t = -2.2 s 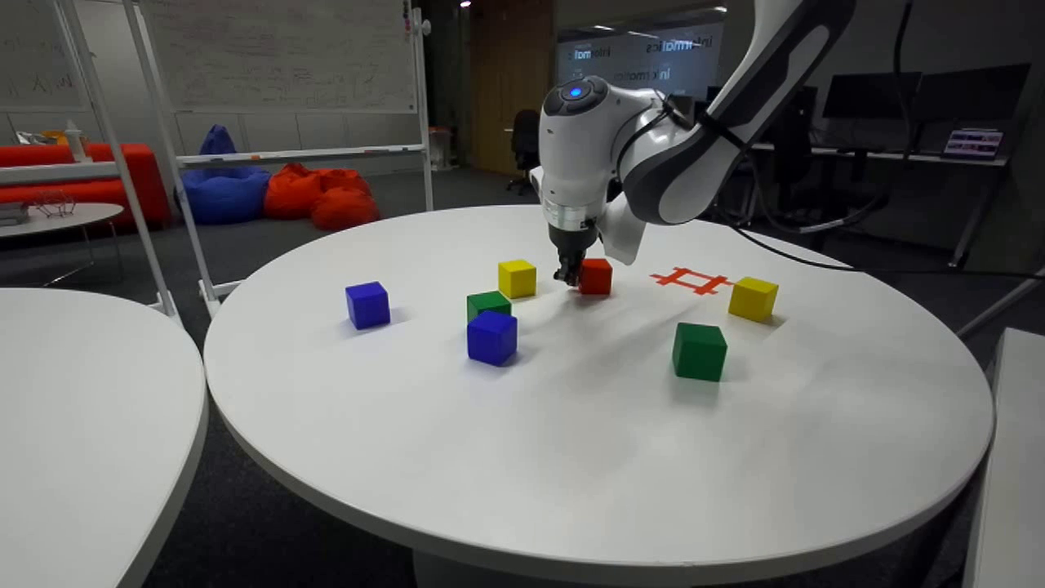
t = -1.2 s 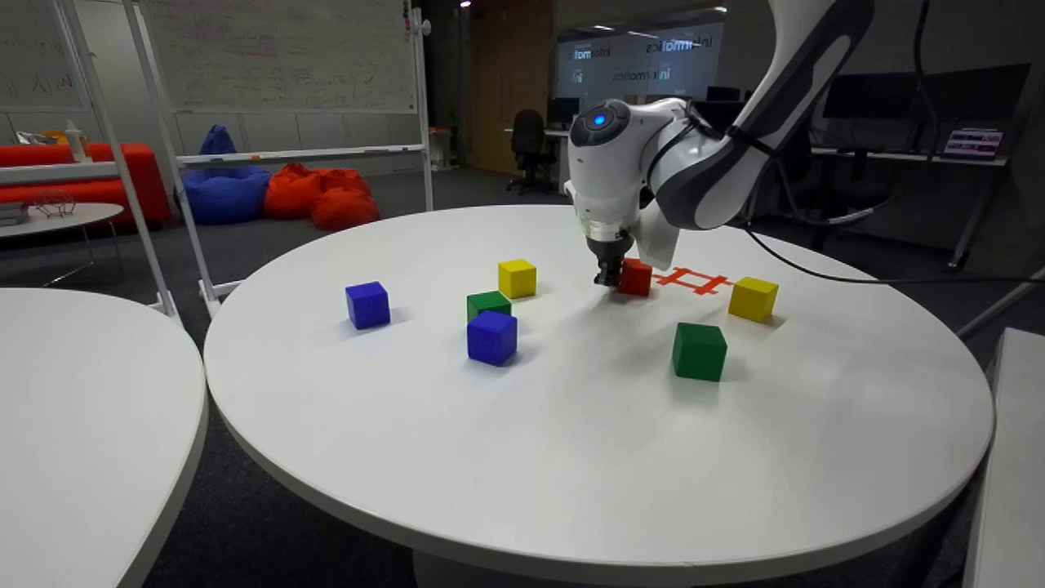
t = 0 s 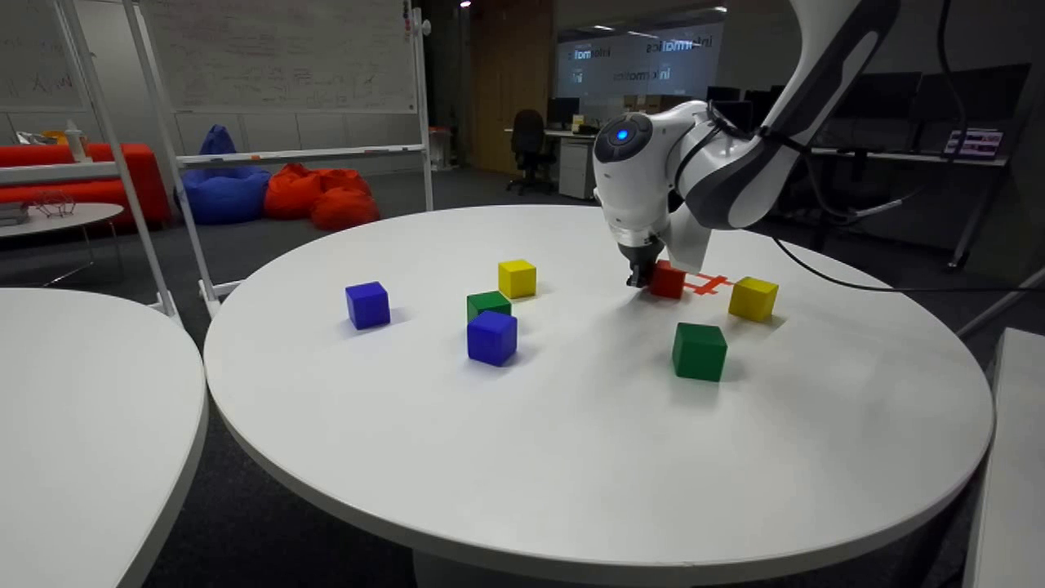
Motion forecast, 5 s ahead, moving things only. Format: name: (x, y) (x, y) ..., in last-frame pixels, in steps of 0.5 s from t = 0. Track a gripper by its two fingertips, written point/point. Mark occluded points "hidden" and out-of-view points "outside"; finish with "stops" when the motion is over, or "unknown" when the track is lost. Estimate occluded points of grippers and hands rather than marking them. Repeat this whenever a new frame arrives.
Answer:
gripper: (648, 280)/(648, 280) (645, 281)/(644, 281) (636, 283)/(636, 283) (627, 284)/(627, 285) (606, 292)/(606, 293) (609, 294)/(609, 295) (620, 289)/(620, 290) (616, 294)/(616, 294) (586, 311)/(586, 311) (585, 313)/(586, 314) (577, 320)/(577, 320)

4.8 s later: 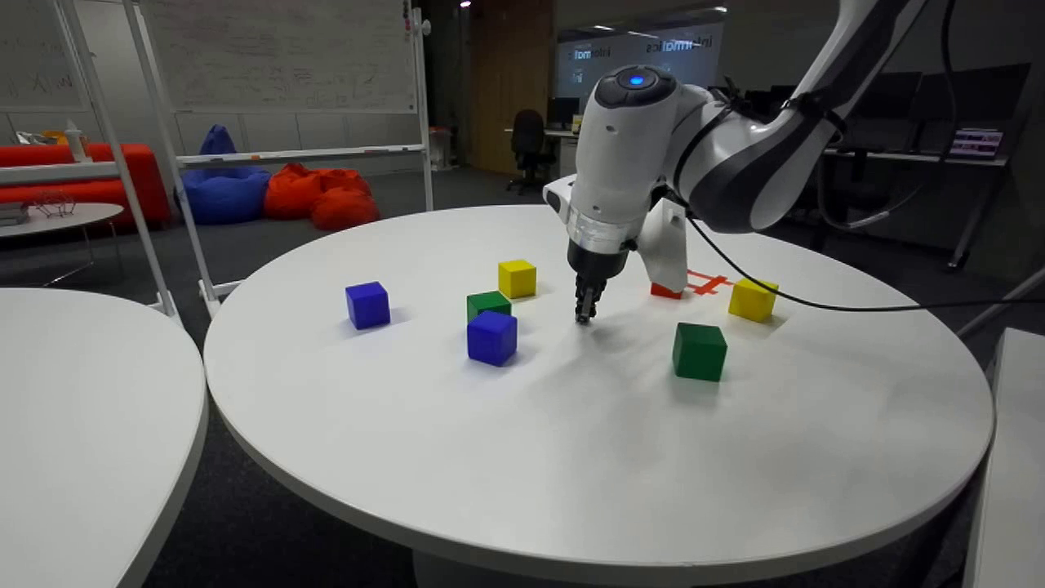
gripper: (581, 319)/(581, 319) (577, 320)/(577, 321) (574, 323)/(574, 323) (567, 328)/(567, 328) (556, 319)/(556, 320) (548, 286)/(548, 287) (549, 284)/(549, 284) (569, 262)/(568, 262) (584, 248)/(584, 248) (585, 250)/(584, 250) (599, 274)/(598, 274)

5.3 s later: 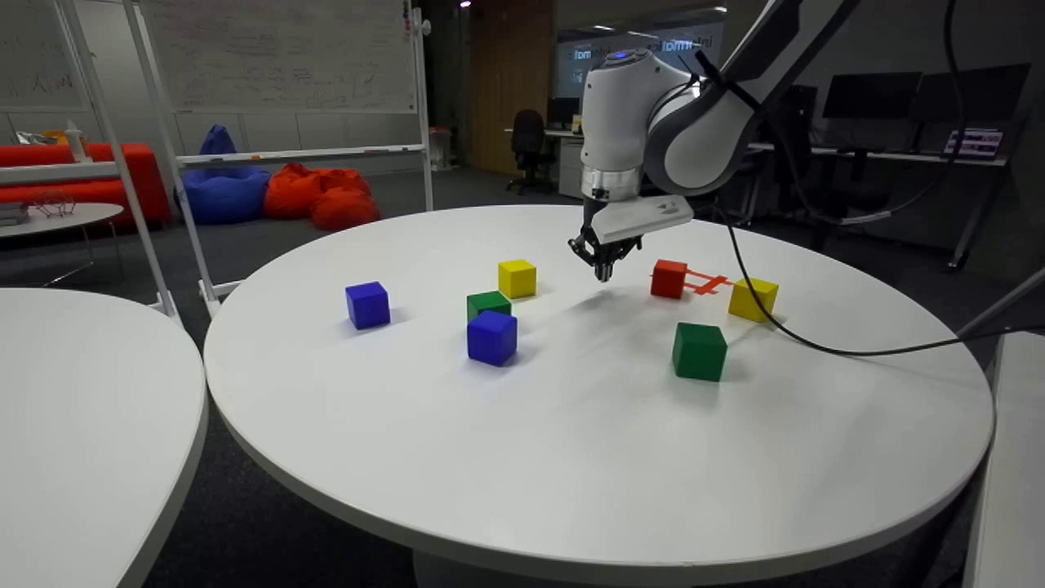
red cube: (668, 279) (668, 279) (668, 279) (669, 279) (672, 279) (676, 278) (680, 277) (687, 277) (693, 276) stops
gripper: (602, 279)/(602, 279) (605, 275)/(604, 275) (612, 280)/(612, 280) (642, 293)/(642, 293) (651, 293)/(650, 293) (651, 293)/(651, 293) (658, 289)/(657, 289) (668, 283)/(667, 283) stops

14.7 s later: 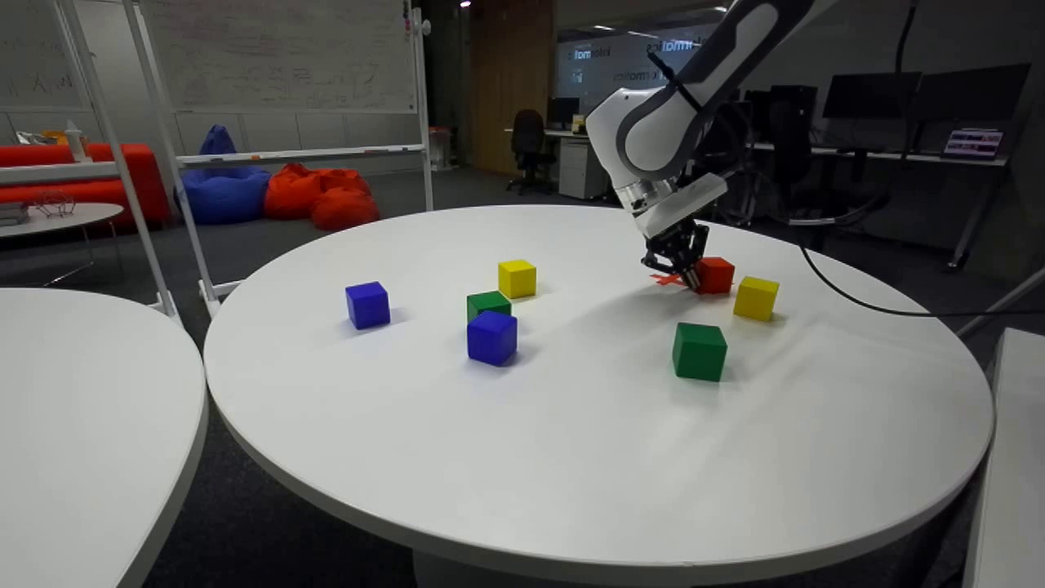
gripper: (696, 286)/(695, 286) (696, 286)/(695, 286) (696, 286)/(695, 286) (691, 280)/(691, 280) (711, 253)/(711, 253) (717, 252)/(717, 252) (710, 265)/(710, 265) (710, 273)/(710, 273) (710, 270)/(710, 270) (709, 269)/(709, 270) (725, 270)/(725, 270)

